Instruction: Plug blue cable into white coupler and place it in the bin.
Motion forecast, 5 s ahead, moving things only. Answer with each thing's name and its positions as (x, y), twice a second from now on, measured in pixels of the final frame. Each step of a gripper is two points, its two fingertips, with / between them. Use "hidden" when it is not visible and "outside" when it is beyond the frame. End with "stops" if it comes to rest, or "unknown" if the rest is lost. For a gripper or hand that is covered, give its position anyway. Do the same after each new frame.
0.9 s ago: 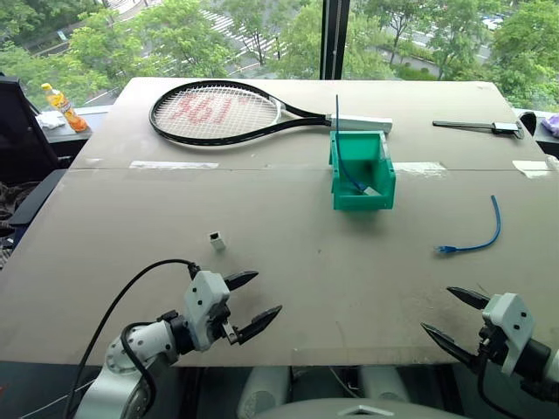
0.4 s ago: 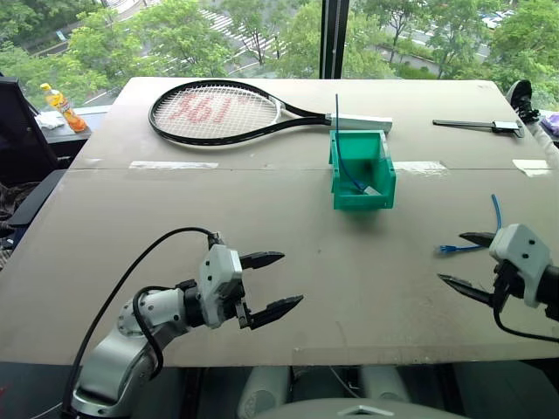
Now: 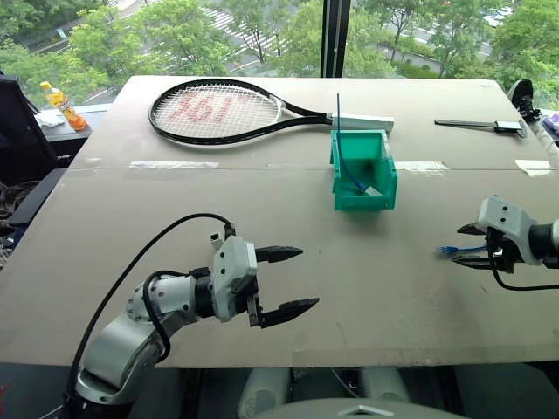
short blue ethernet cable: (483, 239) (483, 239) (387, 248) (389, 249) (383, 247) (387, 250) (406, 223) (417, 195) (427, 168) (430, 166) (404, 171)
left gripper: (303, 251)/(320, 299) (302, 255)/(319, 304) (279, 254)/(299, 295) (298, 239)/(311, 278) (324, 236)/(332, 273) (339, 253)/(343, 266) (355, 229)/(358, 238) (356, 209)/(360, 218) (358, 189)/(362, 199) (346, 191)/(352, 202) (239, 217)/(253, 232)
right gripper: (457, 231)/(451, 259) (445, 244)/(442, 251) (342, 257)/(341, 264) (375, 238)/(368, 277) (431, 261)/(410, 303) (443, 265)/(414, 299) (411, 248)/(388, 267) (386, 217)/(373, 229) (362, 186)/(358, 192) (367, 184)/(364, 191) (349, 194)/(348, 201)

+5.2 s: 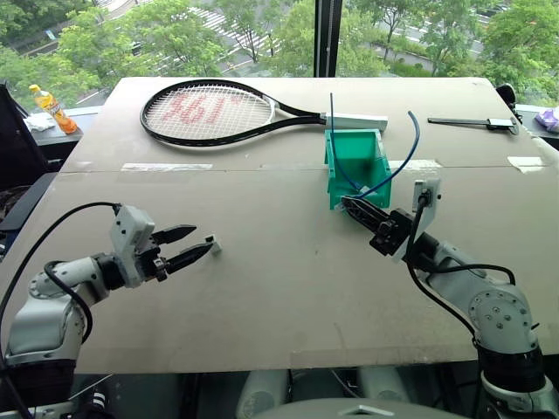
short blue ethernet cable: (394, 173) (394, 171) (407, 172) (369, 171) (317, 172) (313, 185) (310, 194) (305, 199) (280, 162) (316, 79) (330, 119)
small white coupler: (217, 242) (217, 242) (217, 241) (279, 243) (332, 246) (331, 246) (332, 247) (328, 248) (322, 216) (359, 147) (364, 164)
left gripper: (197, 227)/(214, 244) (205, 231)/(220, 251) (219, 238)/(227, 246) (282, 240)/(288, 249) (335, 243)/(338, 253) (334, 243)/(337, 253) (335, 244)/(338, 254) (330, 244)/(335, 254) (327, 214)/(331, 223) (369, 147)/(375, 152) (366, 142)/(371, 147)
right gripper: (342, 197)/(341, 205) (341, 199)/(341, 206) (350, 203)/(350, 211) (343, 213)/(342, 220) (328, 223)/(327, 231) (328, 230)/(327, 238) (328, 234)/(328, 243) (324, 235)/(324, 244) (371, 202)/(361, 223) (446, 213)/(409, 246) (463, 210)/(419, 237)

